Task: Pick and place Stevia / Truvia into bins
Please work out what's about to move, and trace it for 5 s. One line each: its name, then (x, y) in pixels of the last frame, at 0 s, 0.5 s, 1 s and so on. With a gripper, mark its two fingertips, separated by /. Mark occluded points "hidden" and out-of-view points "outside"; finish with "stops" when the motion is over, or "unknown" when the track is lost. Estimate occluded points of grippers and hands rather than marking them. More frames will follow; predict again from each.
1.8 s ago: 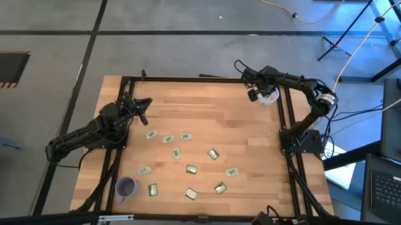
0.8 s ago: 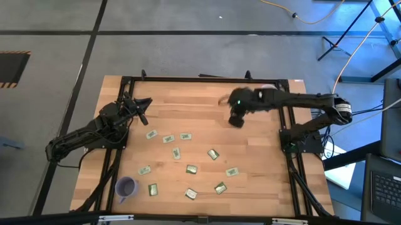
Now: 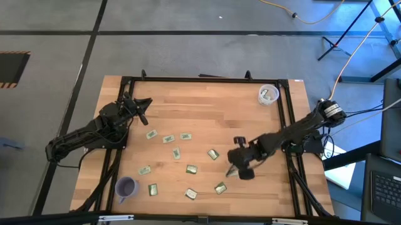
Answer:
green sweetener packet: (232, 172) (232, 172) (232, 171) (235, 153) (249, 100) hidden hidden hidden hidden (264, 94) (264, 94)
robot's left gripper: (152, 99)/(153, 100) (152, 99)/(153, 100) (152, 99)/(153, 100) (152, 99)/(153, 100) (152, 99)/(153, 100) (152, 99)/(153, 100) (152, 99)/(153, 100) (152, 99)/(153, 100) (152, 100)/(153, 101) (158, 109)/(159, 114) (158, 115)/(159, 119)
robot's right gripper: (234, 164)/(233, 161) (235, 173)/(234, 170) (235, 172)/(235, 171) (236, 156)/(236, 156) (260, 103)/(261, 103) (268, 94)/(268, 94) (268, 96)/(268, 96) (269, 90)/(272, 89) (253, 95)/(257, 92) (238, 119)/(240, 115) (239, 121)/(241, 117)

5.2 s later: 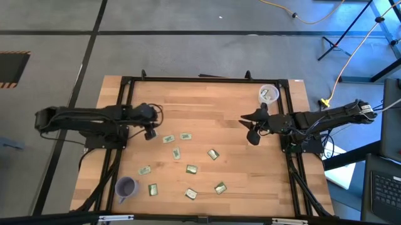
green sweetener packet: hidden hidden hidden hidden hidden (196, 139) (201, 146) (204, 148) stops
robot's left gripper: (158, 122)/(159, 125) (157, 130)/(158, 133) (153, 133)/(154, 135) (157, 133)/(157, 133) (193, 129)/(193, 129) (198, 141)/(198, 141) (204, 148)/(204, 148) (205, 147)/(205, 148) (207, 146)/(207, 146) (207, 146)/(207, 146) (204, 135)/(201, 138)
robot's right gripper: (239, 121)/(241, 117) (239, 121)/(241, 117) (239, 121)/(241, 117) (240, 122)/(241, 118) (230, 132)/(231, 127) (214, 139)/(213, 134) (207, 146)/(206, 140) (207, 149)/(206, 144) (207, 150)/(206, 146) (207, 148)/(207, 148) (211, 133)/(211, 133)

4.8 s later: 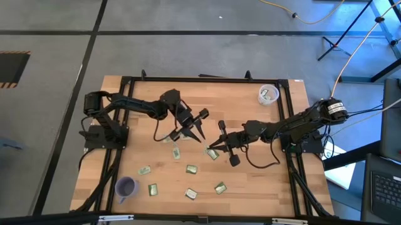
green sweetener packet: (206, 149) hidden hidden hidden hidden hidden hidden hidden (267, 96) stops
green sweetener packet: (185, 136) (185, 136) (185, 136) (185, 136) (185, 136) (186, 136) (186, 136) hidden hidden (209, 114) (209, 112)
robot's left gripper: (205, 139)/(201, 142) (203, 124)/(202, 128) (196, 127)/(195, 130) (193, 128)/(193, 131) (188, 130)/(187, 134) (182, 135)/(182, 139) (182, 137)/(182, 137) (184, 136)/(184, 136) (204, 118)/(204, 118) (205, 112)/(205, 112) (206, 111)/(206, 111)
robot's right gripper: (207, 148)/(207, 148) (239, 103)/(239, 103) (267, 89)/(267, 89) (268, 92)/(268, 92) (266, 89)/(271, 87) (250, 87)/(256, 85) (241, 96)/(245, 92) (225, 122)/(227, 117) (221, 131)/(221, 126) (213, 123)/(215, 117) (208, 115)/(211, 110)

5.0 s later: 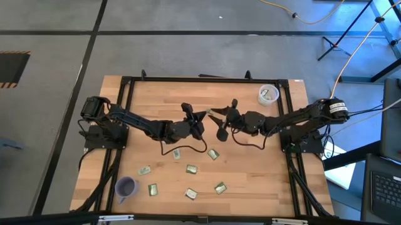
robot's left gripper: (206, 111)/(206, 111) (205, 112)/(205, 112) (204, 110)/(205, 113) (195, 123)/(196, 127) (186, 126)/(187, 129) (182, 129)/(183, 132) (176, 130)/(177, 133) (170, 133)/(170, 136) (173, 137)/(173, 140) (173, 139)/(173, 139) (189, 141)/(189, 141)
robot's right gripper: (208, 115)/(211, 110) (208, 112)/(210, 110) (209, 111)/(210, 111) (245, 93)/(245, 93) (267, 90)/(267, 90) (267, 91)/(268, 91) (266, 93)/(268, 92) (262, 86)/(265, 85) (260, 85)/(263, 84) (257, 83)/(261, 82) (231, 107)/(231, 103)

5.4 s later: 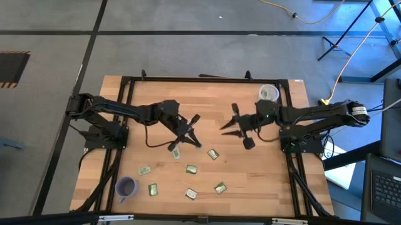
robot's left gripper: (201, 146)/(201, 146) (202, 145)/(202, 145) (202, 144)/(202, 145) (202, 144)/(202, 144) (202, 144)/(202, 144) (202, 144)/(202, 144) (202, 143)/(202, 143) (199, 125)/(197, 130) (195, 119)/(194, 123) (191, 121)/(190, 125) (191, 121)/(190, 125)
robot's right gripper: (221, 134)/(220, 130) (210, 146)/(207, 139) (208, 144)/(205, 133) (201, 146)/(198, 135) (202, 151)/(198, 141) (201, 149)/(199, 143) (200, 146)/(200, 145) (208, 126)/(208, 126) (256, 89)/(256, 89) (268, 91)/(268, 91) (267, 95)/(268, 94)

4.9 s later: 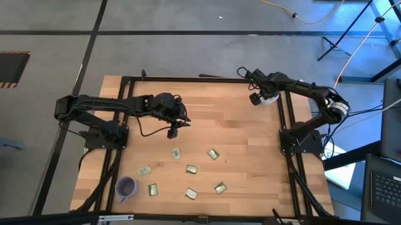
green sweetener packet: (176, 153) (176, 153) (176, 153) (176, 153) hidden hidden hidden (207, 139) (206, 138) (206, 137) (207, 134)
robot's left gripper: (191, 121)/(190, 125) (191, 122)/(190, 125) (185, 137)/(184, 140) (177, 152)/(176, 155) (179, 155)/(178, 159) (179, 157)/(178, 159) (186, 156)/(186, 156) (205, 144)/(205, 145) (207, 139)/(207, 139) stops
robot's right gripper: (267, 94)/(267, 94) (266, 94)/(270, 92) (249, 90)/(253, 88) (225, 108)/(228, 104) (224, 111)/(227, 107) (225, 112)/(227, 108) (222, 125)/(222, 120) (222, 137)/(221, 131) (213, 140)/(212, 135) (206, 142)/(205, 137) (205, 139)/(205, 139)

